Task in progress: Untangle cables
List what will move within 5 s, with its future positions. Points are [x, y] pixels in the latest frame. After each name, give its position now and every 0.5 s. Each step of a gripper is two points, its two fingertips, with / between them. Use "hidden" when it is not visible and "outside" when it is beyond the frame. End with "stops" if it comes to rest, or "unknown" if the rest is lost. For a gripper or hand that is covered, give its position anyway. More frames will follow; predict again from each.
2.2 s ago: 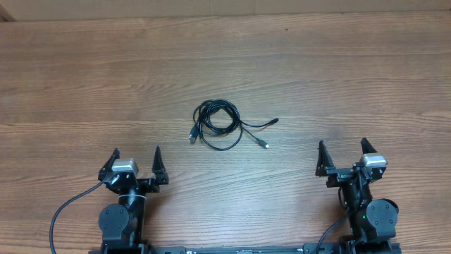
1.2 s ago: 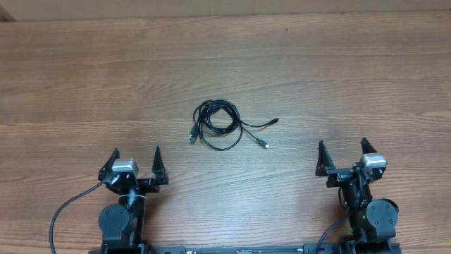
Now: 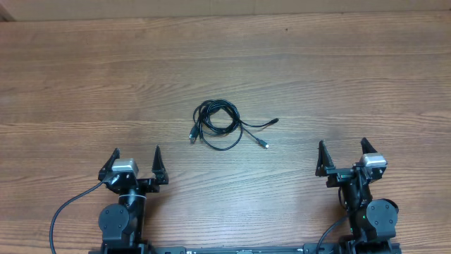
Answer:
robot's left gripper: [120, 150]/[157, 148] [104, 144]/[144, 139] [37, 162]/[101, 155] outside/[64, 176] [73, 26]/[137, 48] [139, 60]/[176, 65] [164, 97]/[181, 91] [197, 111]/[197, 111] [193, 120]/[203, 119] [196, 121]/[207, 120] [203, 126]/[205, 126]

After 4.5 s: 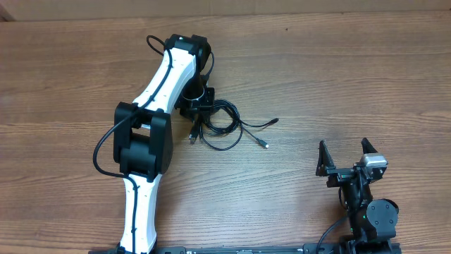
tangled black cable bundle: [221, 124] [220, 129] [214, 129] [207, 122] [216, 121] [225, 119] [231, 118] [229, 121] [227, 124] [223, 127] [216, 128]
robot's left gripper: [196, 121]/[207, 120] [204, 126]/[204, 126] [203, 118]/[203, 118] [203, 101]/[204, 101] [224, 98]/[224, 98] [215, 98]/[217, 98] [217, 99]/[225, 98] [218, 105]/[222, 105] [221, 120]/[221, 120] [202, 118]/[204, 119] [200, 102]/[213, 107]
robot's right gripper: [323, 143]/[362, 139] [323, 143]/[362, 139] [323, 143]/[362, 139] [316, 145]/[353, 138] [308, 146]/[341, 133] [296, 116]/[325, 107] [278, 126]/[299, 118] [281, 126]/[293, 123] [283, 129]/[287, 130] [283, 136]/[284, 137] [284, 137]/[285, 138]

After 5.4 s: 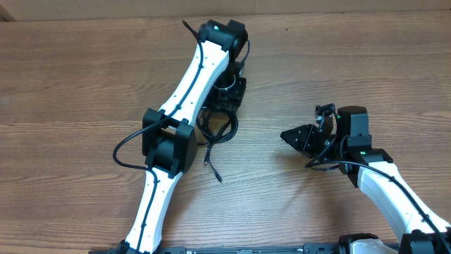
robot's left gripper: [222, 108]/[238, 110] [236, 124]/[246, 124] [230, 125]/[241, 125] [231, 127]/[242, 127] [231, 127]/[243, 127] [231, 128]/[246, 127] [229, 120]/[242, 119] [234, 121]/[246, 121] [233, 120]/[243, 120] [234, 120]/[244, 120] [238, 126]/[238, 126]

